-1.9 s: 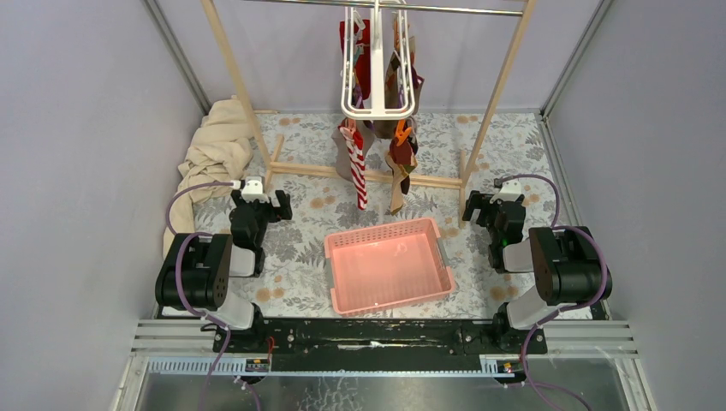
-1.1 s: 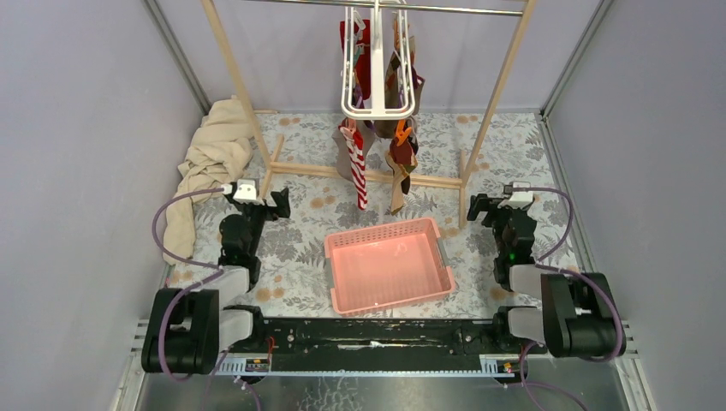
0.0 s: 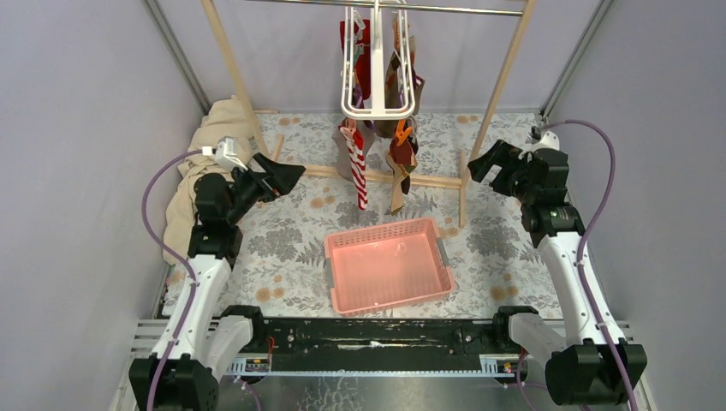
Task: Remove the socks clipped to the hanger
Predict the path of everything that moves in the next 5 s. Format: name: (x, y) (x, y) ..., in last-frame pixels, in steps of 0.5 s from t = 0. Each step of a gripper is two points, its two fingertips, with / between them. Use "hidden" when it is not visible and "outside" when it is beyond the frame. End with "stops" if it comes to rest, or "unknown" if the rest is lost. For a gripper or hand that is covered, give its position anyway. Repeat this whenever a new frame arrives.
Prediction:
tan and green sock: (400, 167) (400, 167) (400, 167) (400, 167) (400, 167) (400, 167) (400, 167) (404, 167) (413, 172) (423, 178) (424, 183)
red and white striped sock: (357, 166) (357, 166) (357, 166) (357, 166) (357, 166) (357, 166) (357, 166) (357, 166) (363, 166) (370, 166) (374, 168)
grey sock: (351, 148) (351, 148) (351, 148) (351, 148) (351, 148) (351, 148) (351, 148) (352, 149) (357, 149) (362, 149) (369, 149)
robot's left gripper: (287, 173)/(306, 167) (291, 179)/(309, 174) (295, 185)/(311, 178) (324, 188)/(340, 191) (351, 212)/(373, 220) (352, 212)/(377, 220) (356, 205)/(382, 212) (355, 203)/(383, 209) (363, 191)/(391, 200) (385, 182)/(417, 194) (392, 166)/(428, 176)
robot's right gripper: (470, 164)/(498, 176) (456, 181)/(482, 192) (435, 188)/(453, 187) (419, 192)/(433, 188) (397, 200)/(411, 196) (391, 189)/(402, 187) (388, 186)/(404, 186) (395, 188)/(402, 188) (408, 186)/(408, 186) (411, 204)/(411, 204) (417, 215)/(417, 215)

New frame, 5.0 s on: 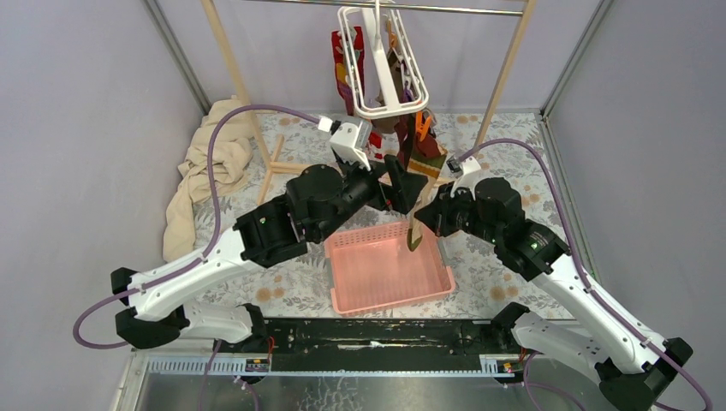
tan and green sock: (424, 183) (425, 185) (425, 186) (424, 186) (425, 187) (425, 188) (424, 189) (423, 192) (416, 210) (415, 220) (414, 230)
red and white striped sock: (374, 168) (369, 167) (366, 167) (366, 169) (366, 169) (366, 169) (365, 169) (364, 169) (363, 166) stops
robot's left gripper: (390, 168)/(426, 179) (401, 143)/(439, 152) (391, 129)/(422, 136) (397, 126)/(425, 135) (407, 127)/(435, 136) (410, 120)/(435, 128) (410, 117)/(425, 122) (412, 117)/(421, 120) (409, 116)/(418, 119) (405, 118)/(414, 121) (389, 133)/(405, 138)
robot's right gripper: (417, 214)/(417, 214) (420, 217)/(420, 217) (421, 220)/(421, 220) (420, 220)/(420, 220) (420, 221)/(420, 221) (422, 222)/(422, 222) (422, 223)/(422, 223) (421, 225)/(421, 225) (420, 236)/(420, 236) (414, 240)/(414, 240) (412, 255)/(412, 255)

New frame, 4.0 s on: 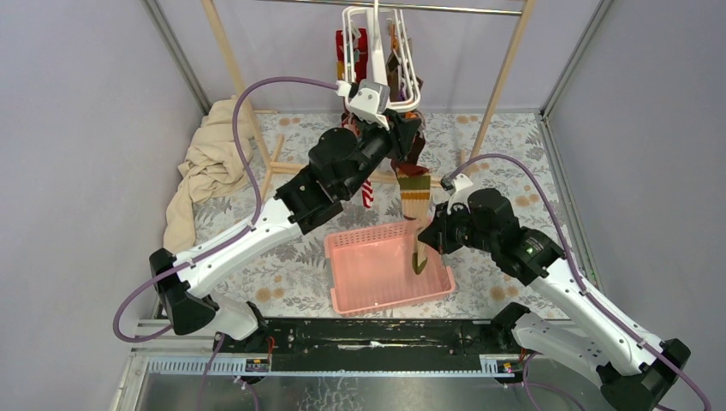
tan and green sock: (415, 211) (415, 221) (414, 231) (414, 241) (412, 243) (410, 259) stops
robot's left gripper: (409, 116)/(418, 119) (404, 119)/(413, 122) (388, 135)/(405, 140) (375, 154)/(410, 169) (357, 157)/(392, 171) (325, 165)/(360, 174) (288, 179)/(324, 178) (289, 186)/(325, 183) (285, 192)/(321, 189) (279, 195)/(314, 193) (294, 199)/(330, 202)
robot's right gripper: (420, 237)/(420, 237) (413, 240)/(413, 240) (412, 256)/(412, 256) (417, 246)/(417, 246) (411, 232)/(411, 232) (406, 257)/(412, 255) (401, 239)/(415, 234) (381, 201)/(390, 195) (343, 187)/(361, 179) (343, 169)/(355, 166) (352, 168)/(352, 168)

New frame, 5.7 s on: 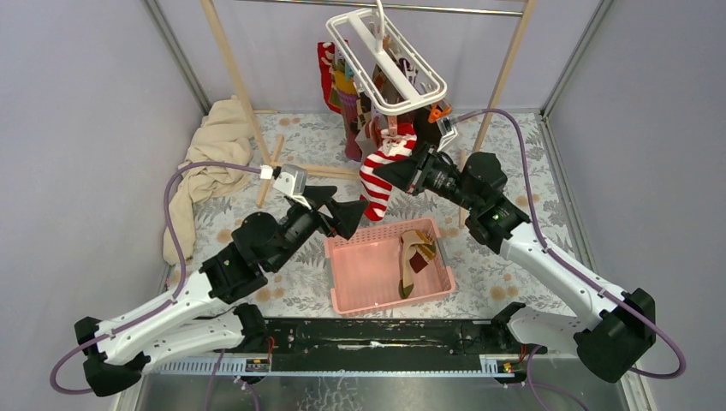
red and white striped sock: (383, 173) (381, 177) (376, 178) (369, 179) (353, 168) (343, 163) (341, 167) (337, 168) (334, 171) (333, 177) (333, 180)
robot's left gripper: (339, 190)/(369, 203) (344, 183)/(372, 197) (365, 192)/(376, 199) (364, 191)/(364, 191) (351, 175)/(351, 175) (336, 168)/(337, 168) (337, 173)/(337, 173) (329, 178)/(329, 178) (327, 182)/(327, 182) (326, 191)/(327, 191) (328, 197)/(328, 197)
robot's right gripper: (375, 169)/(375, 169) (370, 179)/(370, 179) (369, 178)/(369, 178) (371, 184)/(376, 185) (387, 166)/(400, 154) (358, 154)/(377, 137) (347, 148)/(370, 130) (346, 142)/(370, 123) (346, 135)/(368, 117) (337, 139)/(357, 121) (337, 133)/(356, 117)

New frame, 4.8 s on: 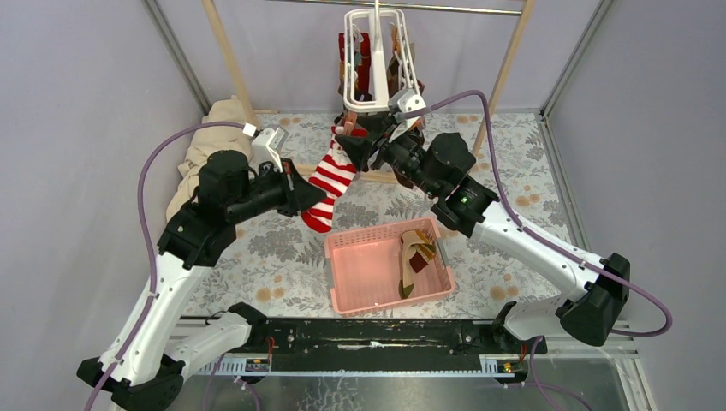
white clip hanger: (381, 59) (380, 59) (378, 58) (379, 58) (379, 58) (377, 60) (376, 60) (369, 60) stops
red and white striped sock: (332, 179) (335, 181) (337, 179) (326, 202) (321, 221) (337, 229) (355, 251) (361, 274) (358, 282) stops
grey sock: (361, 145) (364, 150) (355, 147) (354, 148) (356, 150) (363, 151) (361, 151) (347, 147) (336, 143) (338, 142) (344, 145)
robot's left gripper: (327, 196)/(328, 196) (330, 200)/(330, 200) (332, 204)/(332, 204) (332, 204)/(332, 204) (335, 207)/(335, 207) (344, 220)/(344, 220) (365, 246)/(365, 246) (363, 260)/(376, 263) (341, 250)/(367, 255) (320, 243)/(349, 245) (315, 243)/(344, 245)
robot's right gripper: (336, 135)/(356, 118) (339, 128)/(357, 114) (345, 120)/(358, 110) (349, 117)/(356, 112) (345, 126)/(366, 111) (369, 161)/(394, 146) (389, 194)/(413, 182) (395, 209)/(420, 199) (392, 214)/(416, 204) (386, 208)/(409, 201) (375, 176)/(397, 172)

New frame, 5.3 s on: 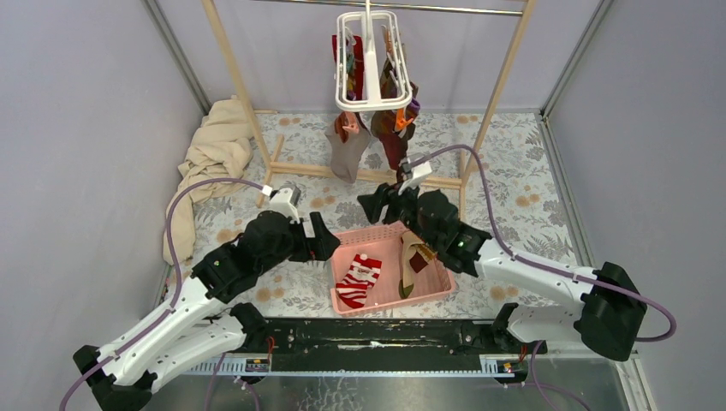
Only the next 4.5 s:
white clip hanger: (373, 60) (374, 60) (373, 60) (369, 59) (383, 61) (380, 56) (381, 51) (385, 44) stops
grey sock: (348, 149) (352, 147) (350, 145) (363, 141) (397, 133) (409, 124) (412, 115) (416, 107) (417, 110) (417, 113)
robot's left gripper: (311, 242)/(340, 244) (302, 242)/(333, 242) (297, 242)/(327, 241) (297, 242)/(327, 240) (300, 242)/(330, 241) (303, 244)/(333, 242) (307, 242)/(337, 240) (308, 240)/(338, 239) (311, 234)/(342, 232) (319, 184)/(350, 181)
robot's right gripper: (359, 197)/(379, 190) (322, 198)/(353, 190) (320, 165)/(355, 164) (357, 154)/(364, 154) (390, 151)/(395, 152) (407, 138)/(411, 139) (408, 127)/(411, 128) (405, 106)/(407, 108) (408, 118)/(413, 121) (411, 127)/(417, 129)

